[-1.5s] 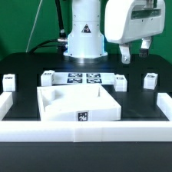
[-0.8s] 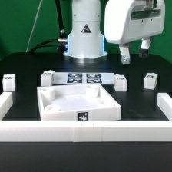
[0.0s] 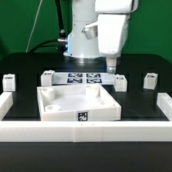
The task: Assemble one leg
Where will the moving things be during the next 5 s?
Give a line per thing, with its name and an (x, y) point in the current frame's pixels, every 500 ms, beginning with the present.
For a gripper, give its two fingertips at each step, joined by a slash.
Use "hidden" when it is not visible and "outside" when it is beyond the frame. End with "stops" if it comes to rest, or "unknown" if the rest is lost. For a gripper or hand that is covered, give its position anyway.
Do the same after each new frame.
white square tabletop: (77, 103) (77, 103) (77, 103) (77, 103) (77, 103) (78, 104) (79, 105) (82, 105) (105, 108) (120, 110) (132, 112)
gripper: (116, 70)/(120, 63) (102, 77)/(103, 68) (82, 84)/(74, 76) (78, 86)/(72, 77) (77, 94)/(72, 85) (74, 94)/(73, 92) (73, 94)/(73, 93) (85, 94)/(85, 92) (105, 97)/(104, 96) (116, 97)/(116, 96) (128, 100)/(128, 99)

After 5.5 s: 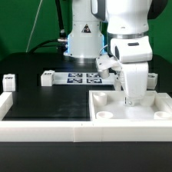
gripper: (129, 103)/(126, 96) (130, 106)/(124, 94) (131, 101)/(126, 90) (135, 78)/(133, 70) (131, 79)/(137, 71) (130, 76)/(151, 71) (130, 76)/(156, 73) (142, 73)/(167, 72) (139, 72)/(164, 72) (140, 68)/(164, 69) (142, 74)/(166, 75)

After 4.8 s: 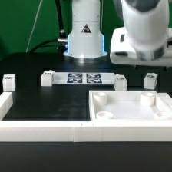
white table leg with tags: (150, 81) (150, 81) (150, 81) (150, 81) (149, 72) (149, 64) (144, 61) (137, 56) (142, 55) (148, 54) (151, 53)
gripper: (140, 69)/(164, 70) (144, 78)/(167, 79) (142, 78)/(161, 79) (147, 78)/(157, 79) (145, 73)/(155, 74) (144, 60)/(155, 60) (135, 61)/(146, 60) (130, 54)/(142, 53) (137, 51)/(150, 50) (140, 52)/(153, 50) (142, 49)/(156, 48)

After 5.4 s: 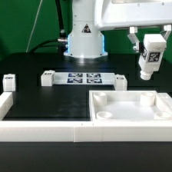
white table leg with tags: (152, 55) (151, 65) (166, 81) (170, 82) (169, 87) (167, 91) (166, 96) (166, 99) stops
gripper: (142, 52)/(157, 51) (140, 61)/(155, 60) (156, 76)/(170, 75) (162, 77)/outside (160, 82)/outside (157, 87)/(170, 85) (155, 91)/(170, 90) (157, 95)/(170, 94) (149, 96)/outside (150, 92)/outside (152, 78)/outside

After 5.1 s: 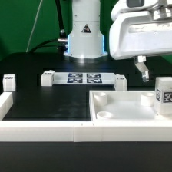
gripper: (152, 80)/outside (151, 81)/outside (150, 90)/outside (160, 89)/outside (158, 89)/outside (159, 88)/(170, 90) (156, 87)/outside (152, 89)/outside (148, 91)/outside (155, 91)/outside (158, 90)/outside

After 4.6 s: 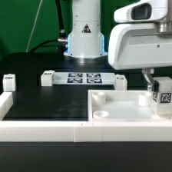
white square tabletop: (130, 112) (133, 112) stops
white table leg with tags: (162, 99) (166, 99) (164, 100) (166, 101) (167, 101) (167, 101) (167, 101) (167, 101) (166, 101) stops
gripper: (157, 91)/outside (158, 90)/outside (157, 90)/(168, 93) (158, 89)/(167, 94) (150, 88)/outside (150, 91)/outside (151, 93)/outside (160, 92)/outside (159, 91)/outside (161, 90)/(170, 94) (161, 90)/(170, 95)

